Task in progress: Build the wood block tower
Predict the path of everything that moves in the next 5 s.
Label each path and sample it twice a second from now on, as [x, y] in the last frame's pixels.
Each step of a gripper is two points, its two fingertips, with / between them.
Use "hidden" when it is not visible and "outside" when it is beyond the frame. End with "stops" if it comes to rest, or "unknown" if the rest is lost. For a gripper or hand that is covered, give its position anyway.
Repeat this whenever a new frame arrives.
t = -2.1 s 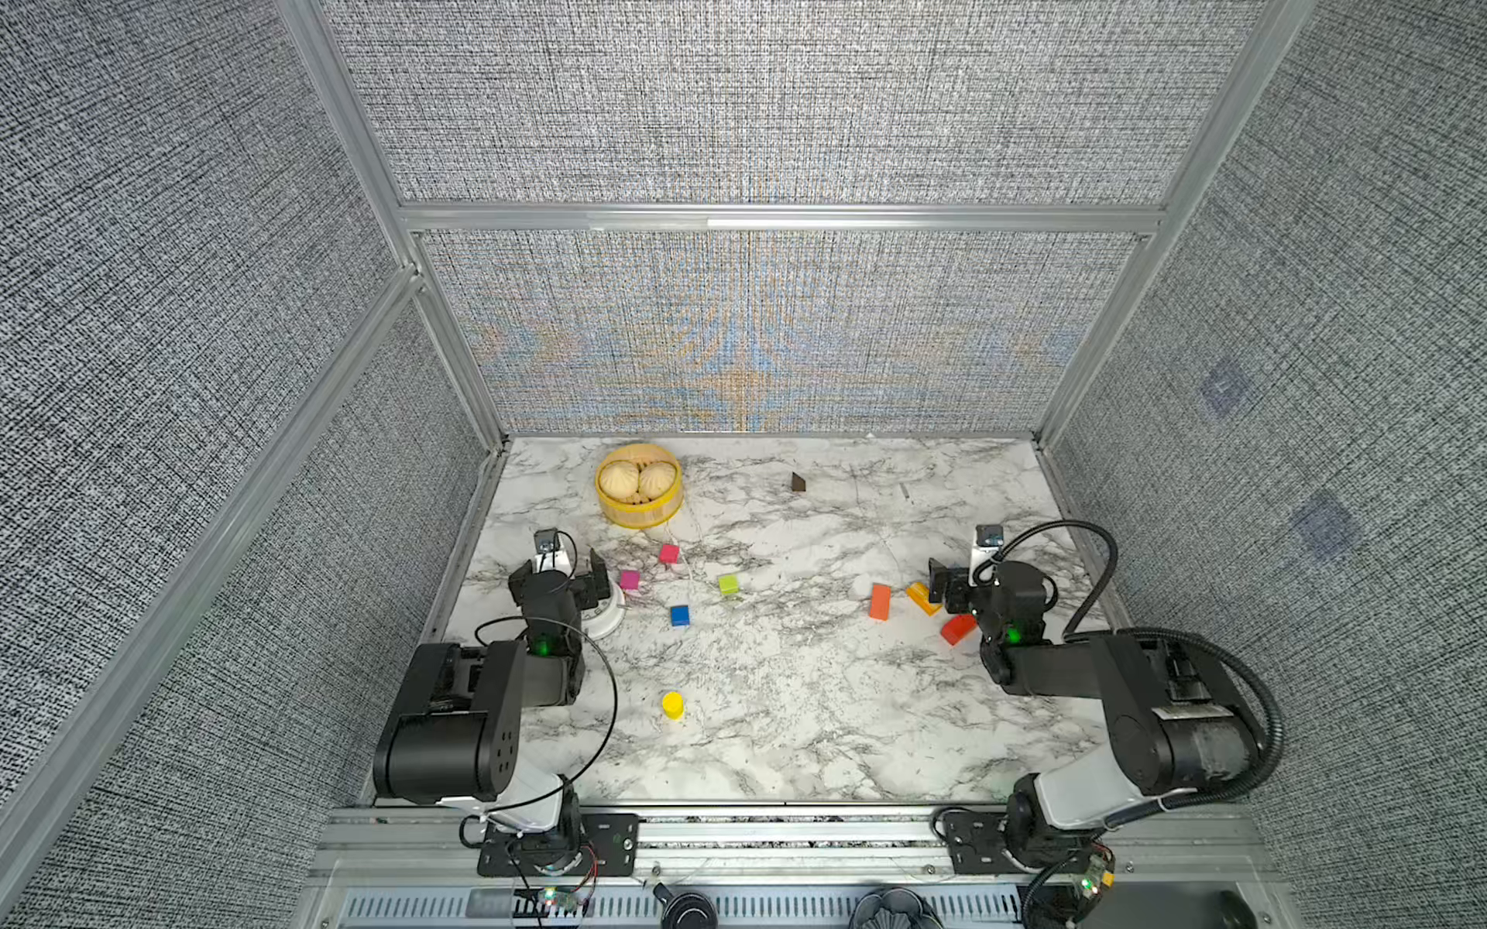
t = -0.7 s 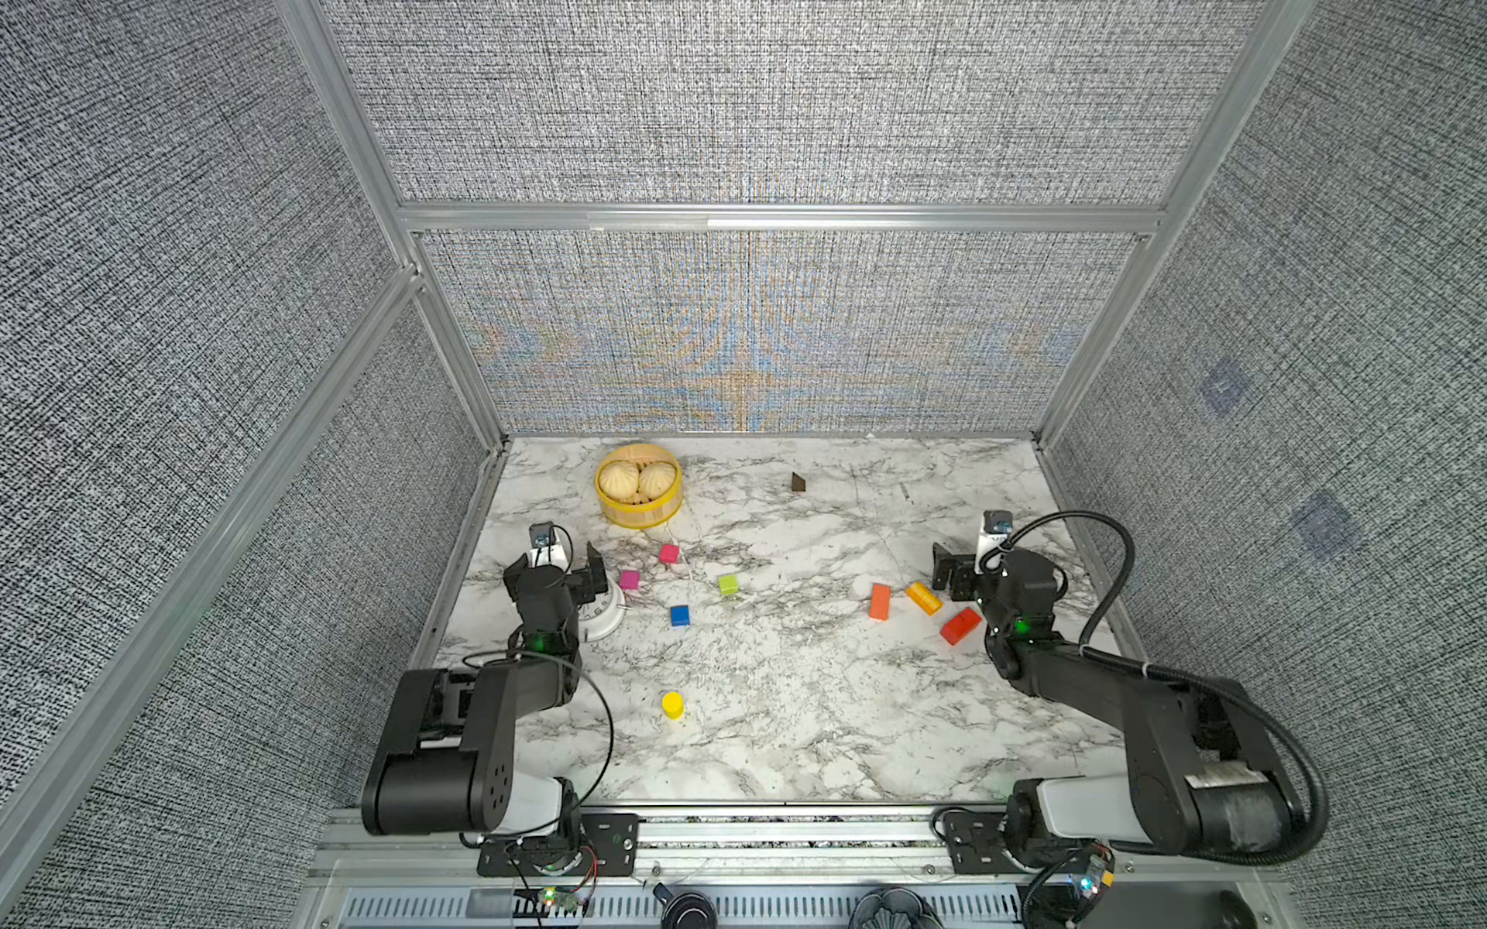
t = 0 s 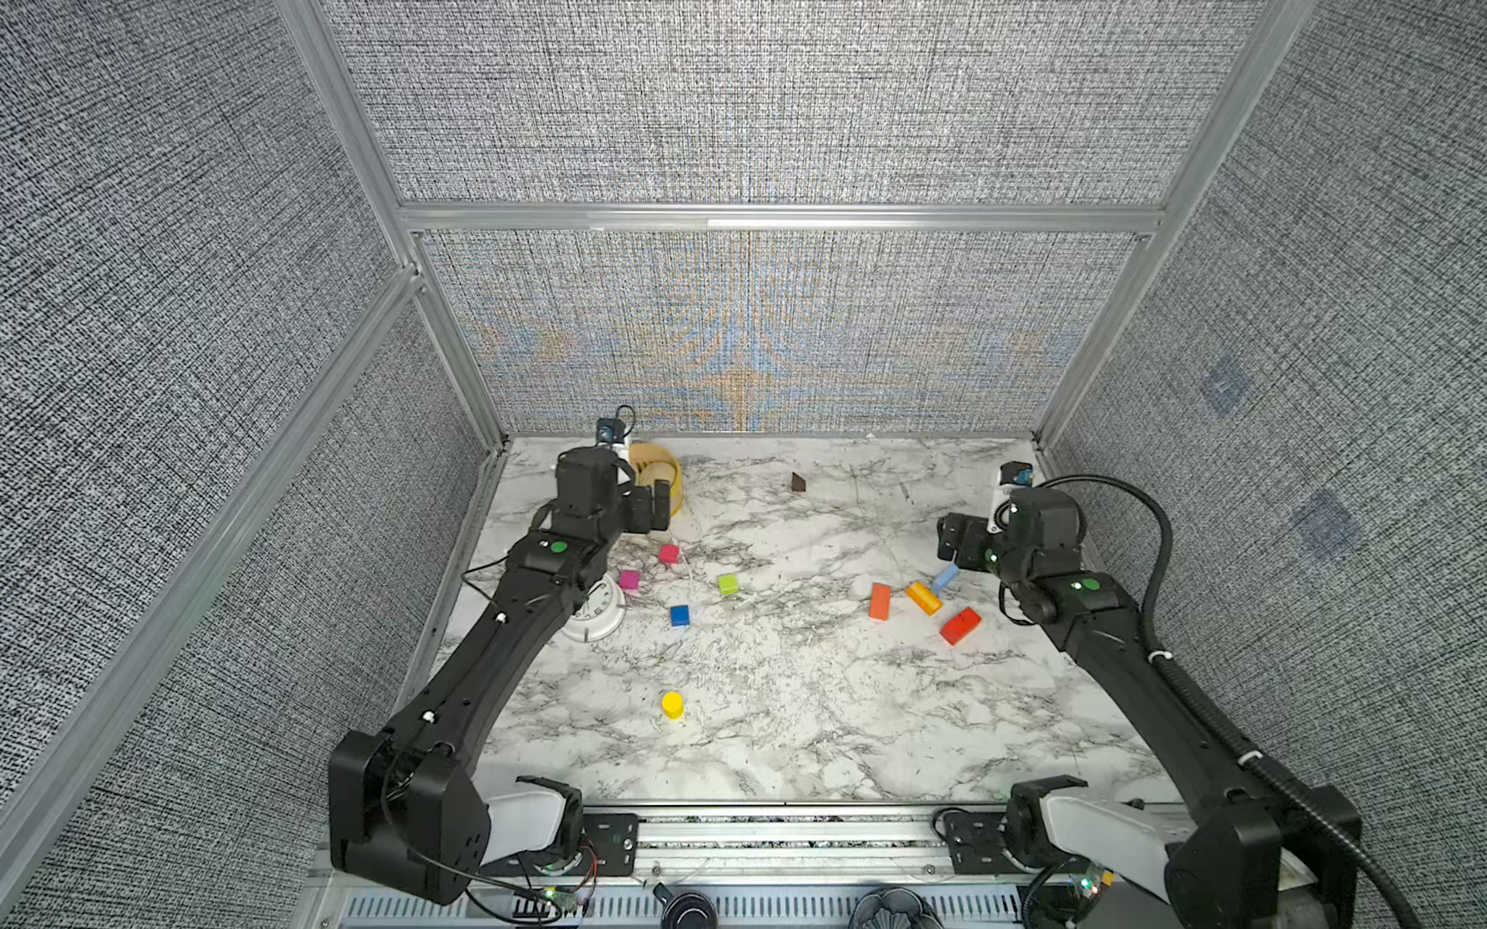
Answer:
orange rectangular block: [881, 602] [881, 602] [881, 602] [881, 602] [881, 602] [879, 602] [864, 586] [847, 566] [836, 567] [826, 573] [818, 578]
robot's left gripper: [598, 481]/[661, 485] [665, 538]/[726, 543] [670, 554]/[728, 554] [672, 554]/[724, 550] [684, 565]/[732, 559] [690, 564]/[736, 558] [694, 561]/[739, 555] [723, 563]/[750, 560] [691, 553]/[736, 546] [639, 567]/[696, 552] [629, 572]/[687, 556]
robot's right gripper: [941, 523]/[994, 531] [910, 555]/[955, 564] [875, 569]/[914, 575] [849, 564]/[887, 566] [859, 589]/[892, 590] [867, 598]/[888, 599] [868, 595]/[881, 597] [845, 561]/[858, 565] [807, 545]/[819, 545] [809, 569]/[822, 567] [811, 573]/[825, 570]

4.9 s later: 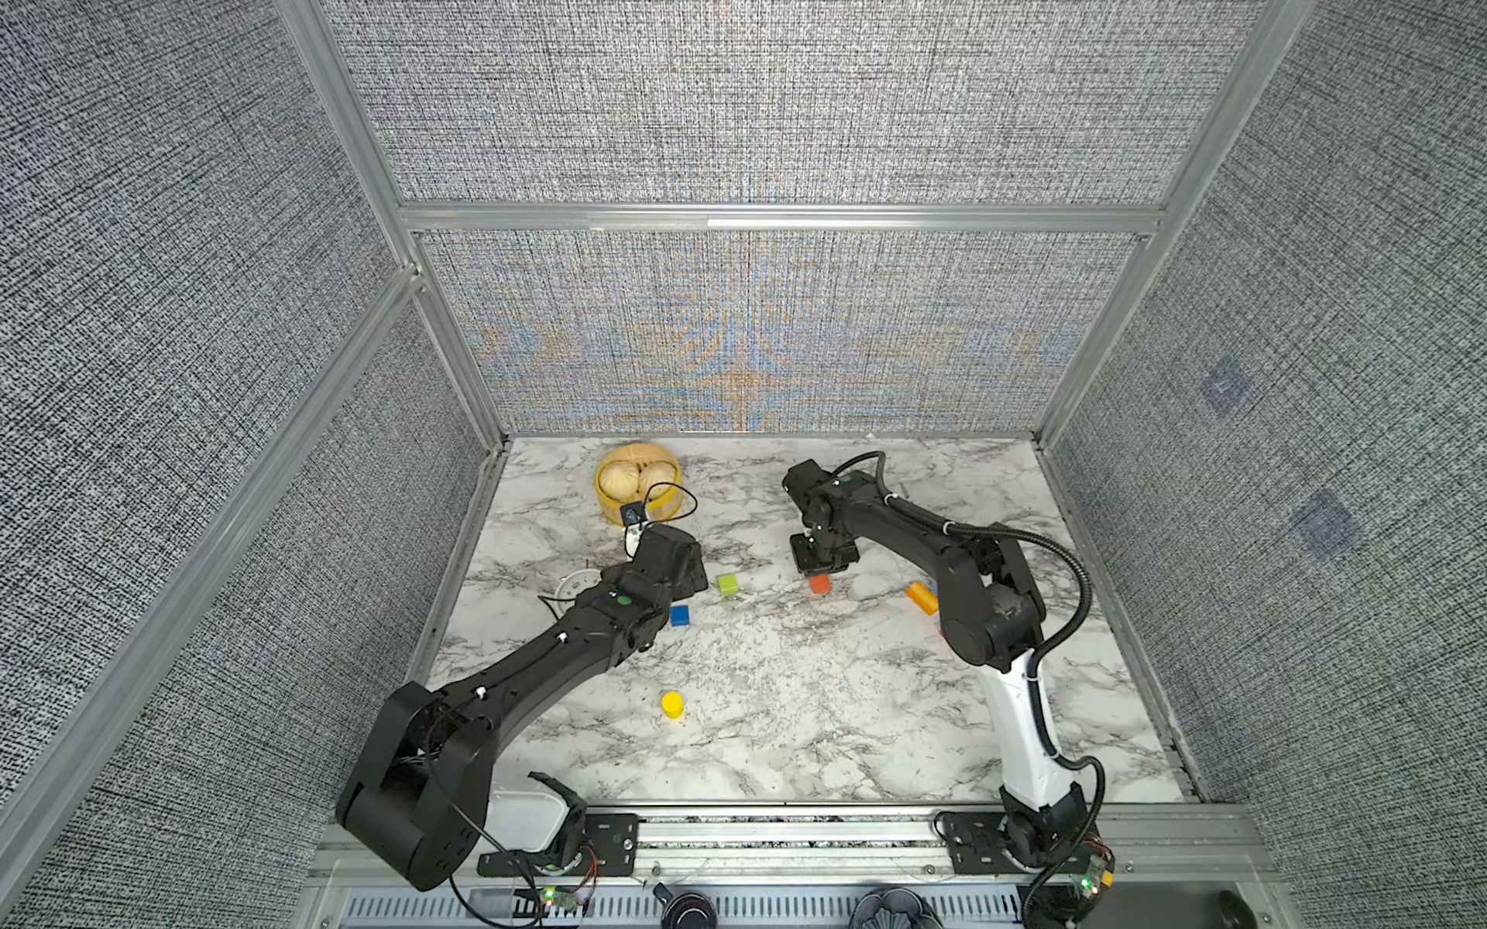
lime green cube: [727, 583] [727, 583] [727, 583] [727, 583] [727, 583] hidden hidden hidden [780, 560] [771, 555] [769, 553]
robot's left gripper: [630, 572]/[688, 556] [630, 570]/[688, 556] [619, 575]/[678, 559] [599, 597]/[656, 577] [592, 608]/[649, 588] [593, 610]/[651, 591] [606, 600]/[652, 584] [680, 549]/[703, 538] [740, 545]/[751, 539] [754, 543]/[765, 536] [761, 547]/[770, 541]
robot's right gripper: [811, 572]/[824, 570] [807, 575]/[828, 571] [790, 564]/[818, 558] [728, 568]/[759, 559] [713, 582]/[741, 572] [720, 581]/[735, 577] [741, 571]/[755, 566] [771, 558]/[781, 548] [768, 566]/[774, 553] stops

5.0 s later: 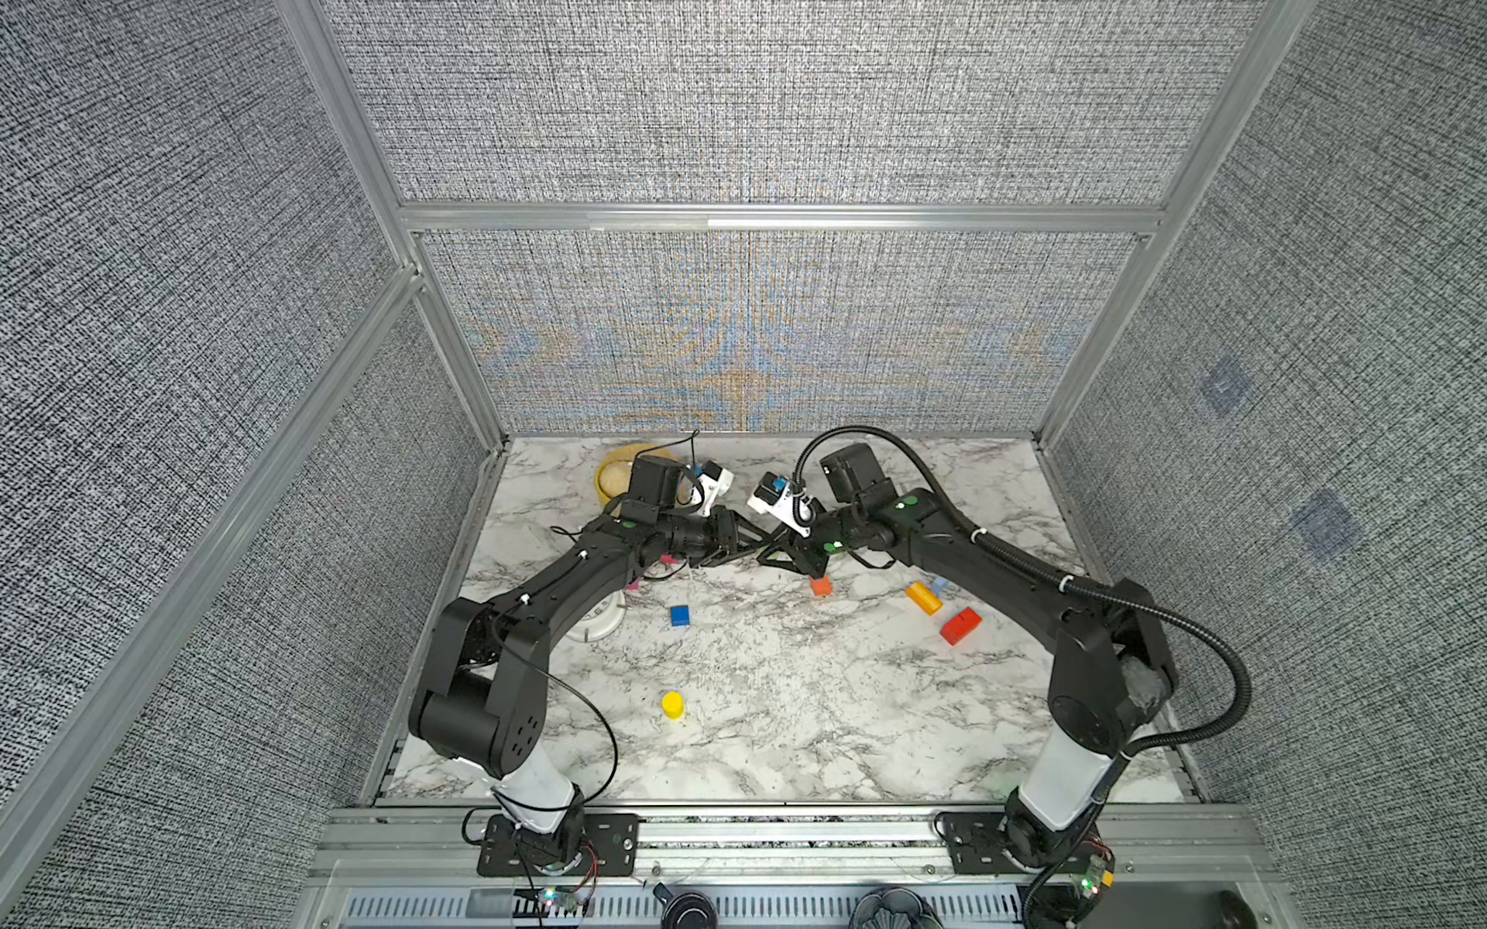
lime green cube: [769, 553] hidden hidden [761, 542] [773, 517] [811, 533] [815, 541] [815, 549] stops
robot's left gripper: [760, 546]/[770, 540] [761, 550]/[768, 547] [760, 550]/[766, 547] [753, 535]/[759, 533] [772, 508]/[780, 510] [816, 520]/[820, 525] [820, 532]/[823, 538] [820, 546]/[823, 553] stops
robot's right gripper: [759, 559]/[765, 546] [757, 559]/[763, 546] [754, 563]/[764, 542] [775, 562]/[788, 542] [834, 550]/[855, 552] [872, 561]/[890, 572] [877, 569]/[894, 581] [874, 569]/[889, 582] stops

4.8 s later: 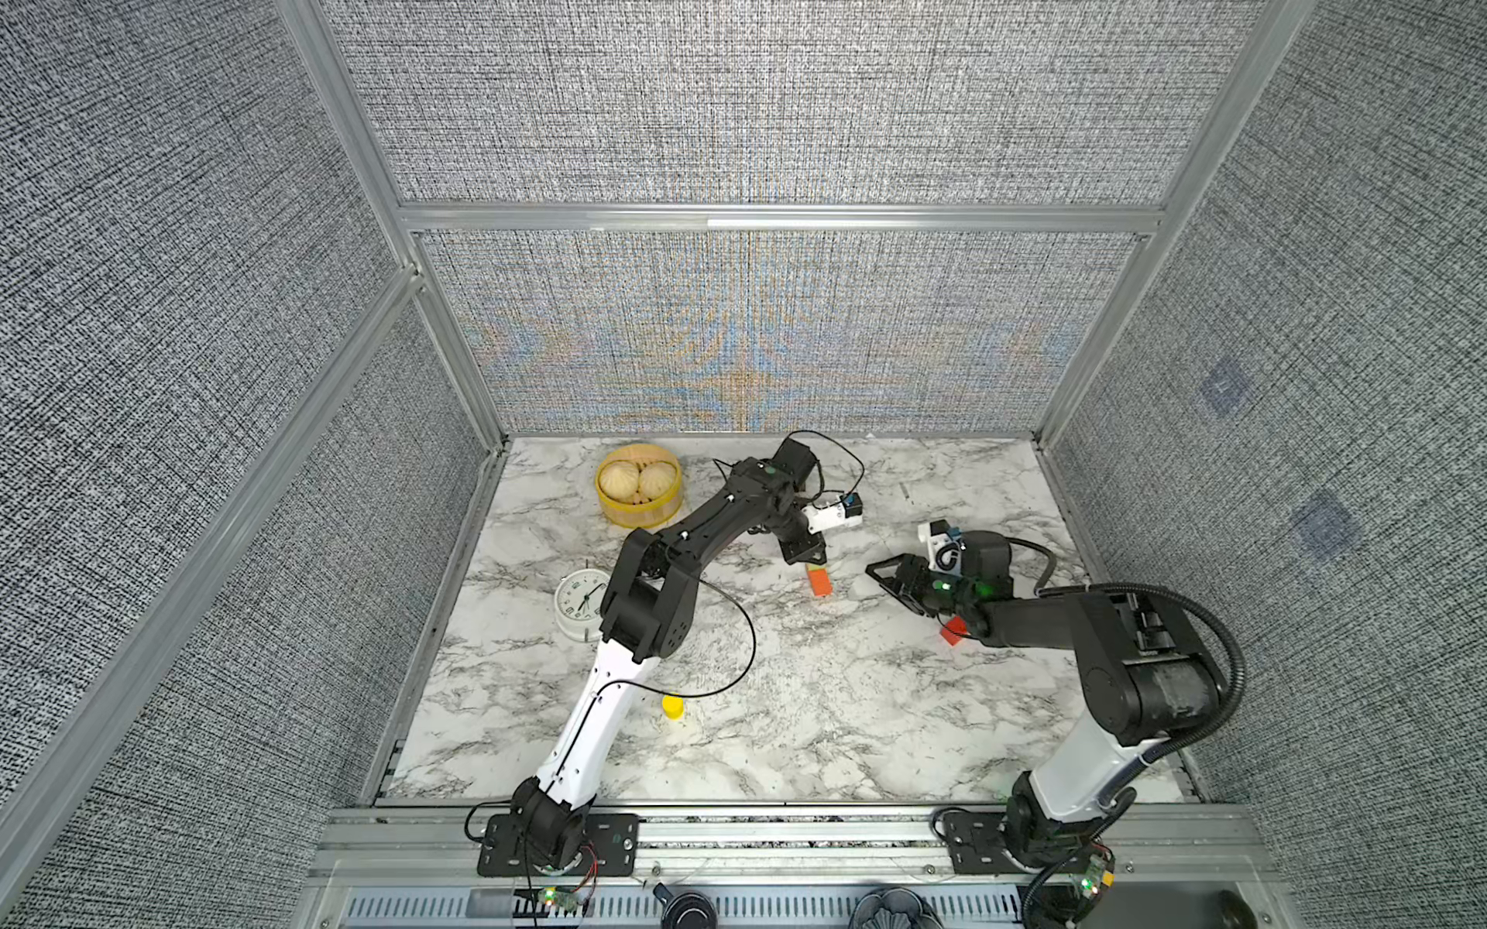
blue cube: hidden hidden [678, 615] [678, 615] [678, 615] [678, 615] [678, 615] hidden hidden hidden [727, 602]
robot's left gripper: [821, 554]/[823, 560] [818, 550]/[824, 566] [812, 521]/[828, 566] [764, 485]/[799, 528] [632, 498]/[696, 499] [578, 582]/[639, 564] [574, 609]/[632, 588] [575, 611]/[632, 587] [577, 610]/[633, 586] [578, 605]/[632, 579] [603, 582]/[639, 563]
robot's right gripper: [867, 569]/[880, 582] [868, 568]/[880, 581] [872, 563]/[886, 576] [867, 546]/[891, 555] [803, 551]/[837, 552] [720, 579]/[754, 572] [684, 603]/[713, 595] [666, 616]/[696, 606] [671, 622]/[691, 614] [685, 621]/[699, 615] [726, 607]/[739, 601]

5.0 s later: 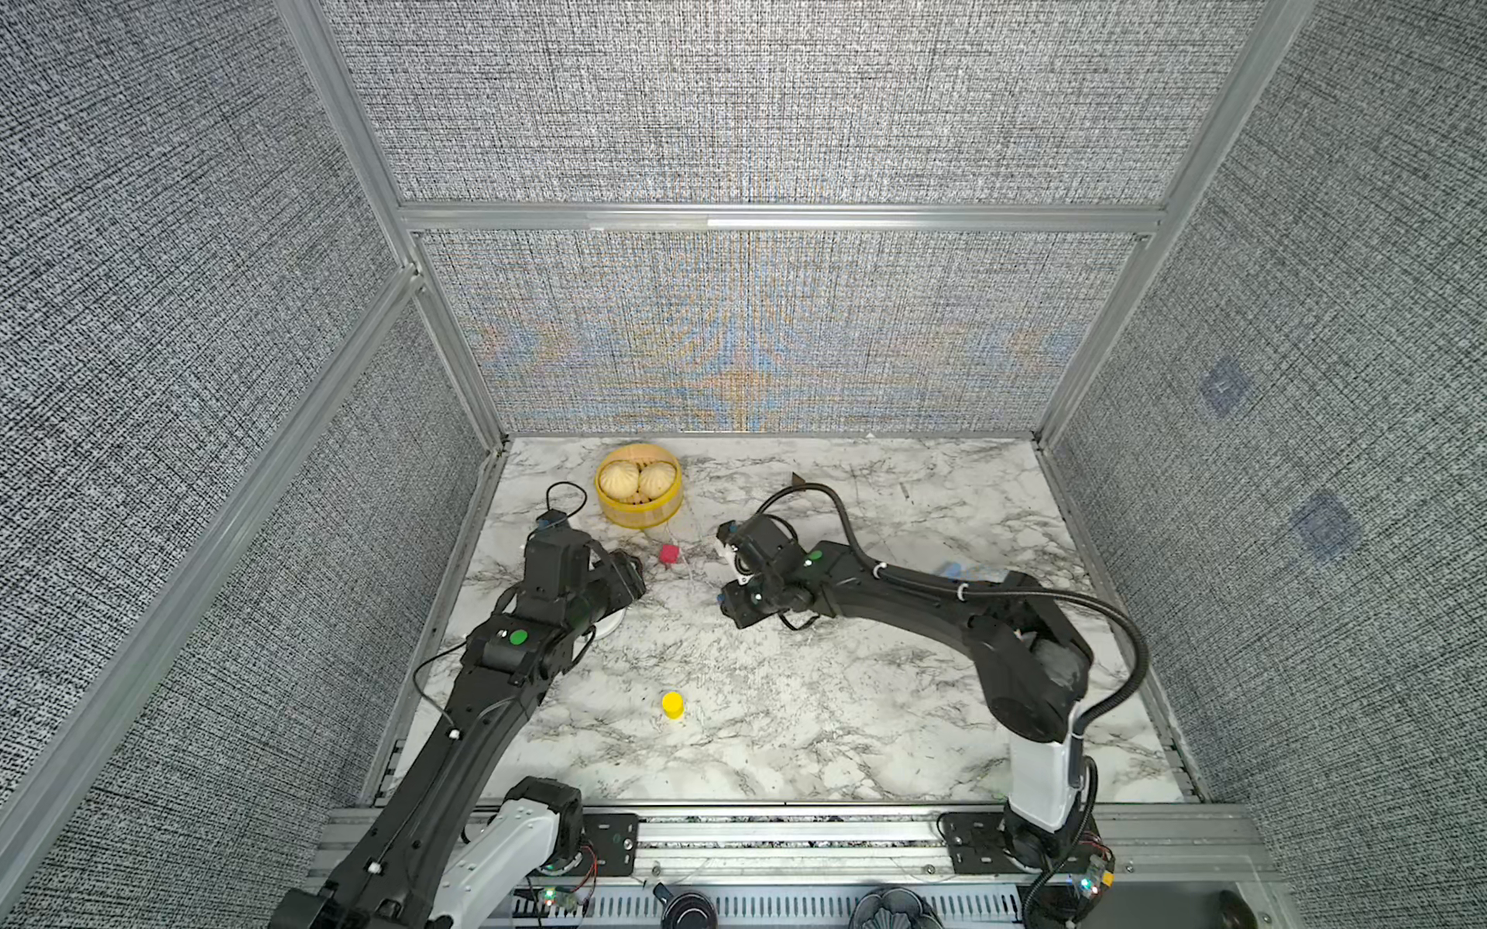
blue cube: [727, 602] [762, 578] [766, 567] [772, 561] [777, 560] [780, 560] [781, 553] [795, 523] [813, 541] [823, 554] [825, 568]
robot's left gripper: [603, 582]/[639, 563] [690, 550]/[707, 542] [750, 540]/[764, 536] [764, 546]/[776, 541] [770, 555]/[782, 552] [774, 556]/[779, 555] [774, 546]/[779, 545] [790, 515]/[796, 515] [810, 533]/[815, 537] [823, 546]/[828, 551] [822, 563]/[825, 569]
robot's right gripper: [726, 607]/[739, 601] [759, 587]/[771, 580] [762, 575]/[773, 567] [770, 569]/[780, 561] [774, 567]/[784, 559] [775, 568]/[786, 561] [779, 573]/[799, 560] [830, 559]/[849, 555] [867, 552]/[883, 555] stops

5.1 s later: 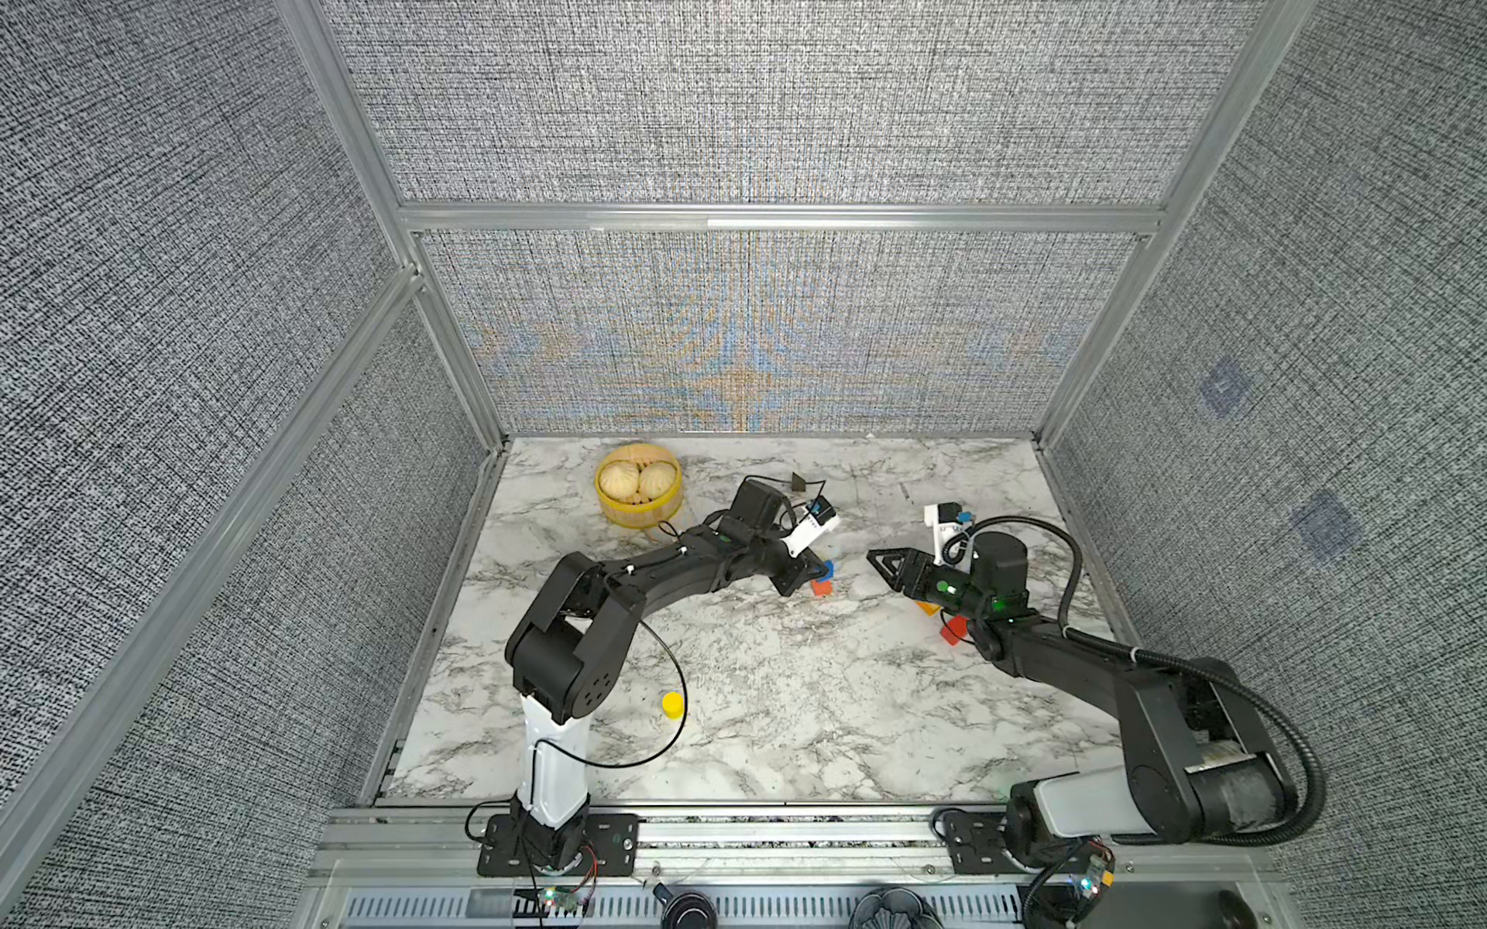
robot's left gripper: [821, 565]/[825, 571] [819, 570]/[823, 575] [820, 573]/[823, 578] [816, 576]/[820, 582] [818, 573]/[822, 579] [820, 574]/[824, 579] [819, 574]/[827, 585] [814, 563]/[829, 584] [796, 524]/[831, 565] [735, 530]/[787, 550] [706, 560]/[761, 570]
robot's right gripper: [868, 554]/[883, 558] [867, 555]/[881, 559] [866, 555]/[880, 560] [865, 557]/[879, 562] [864, 556]/[878, 561] [864, 557]/[878, 562] [864, 557]/[878, 562] [871, 545]/[888, 550] [883, 517]/[906, 523] [880, 557]/[907, 551] [895, 591]/[921, 579]

